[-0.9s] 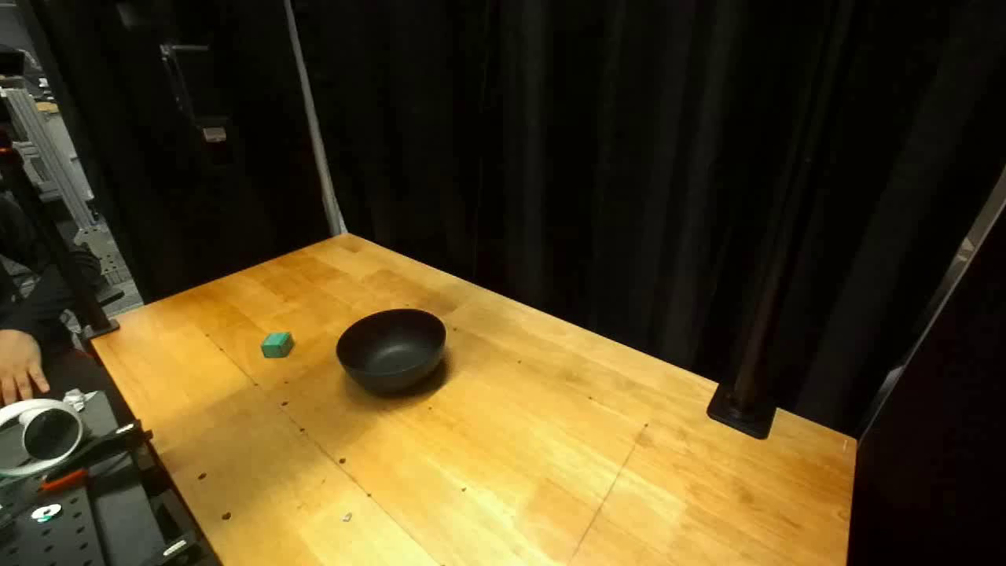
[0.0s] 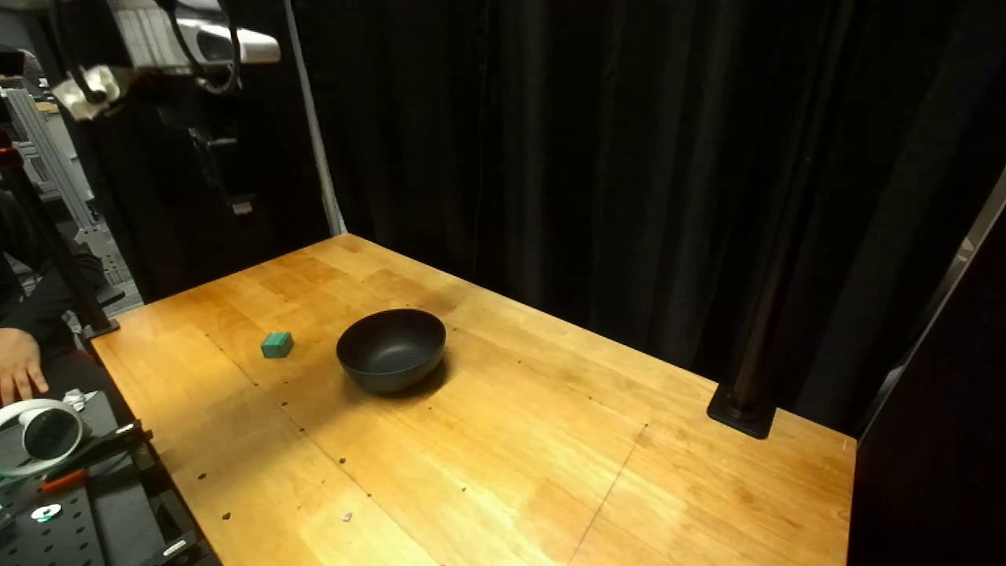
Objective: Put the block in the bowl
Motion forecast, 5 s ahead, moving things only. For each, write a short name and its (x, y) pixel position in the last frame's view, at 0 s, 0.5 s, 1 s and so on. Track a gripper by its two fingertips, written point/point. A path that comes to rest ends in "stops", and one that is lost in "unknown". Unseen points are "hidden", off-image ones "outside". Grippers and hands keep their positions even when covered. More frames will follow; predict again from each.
green block: (277, 344) (277, 344) (277, 344) (282, 343) (286, 343) (291, 344) (291, 343) (289, 341) (291, 332) (345, 303) (395, 324)
gripper: (251, 233)/(235, 216) (237, 314)/(219, 289) (262, 332)/(241, 310) (284, 344)/(263, 322) (306, 343)/(284, 322) (316, 346)/(296, 326) (321, 357)/(303, 336) (308, 364)/(300, 353) (312, 341)/(306, 335) (369, 299)/(364, 296) (419, 298)/(410, 293)

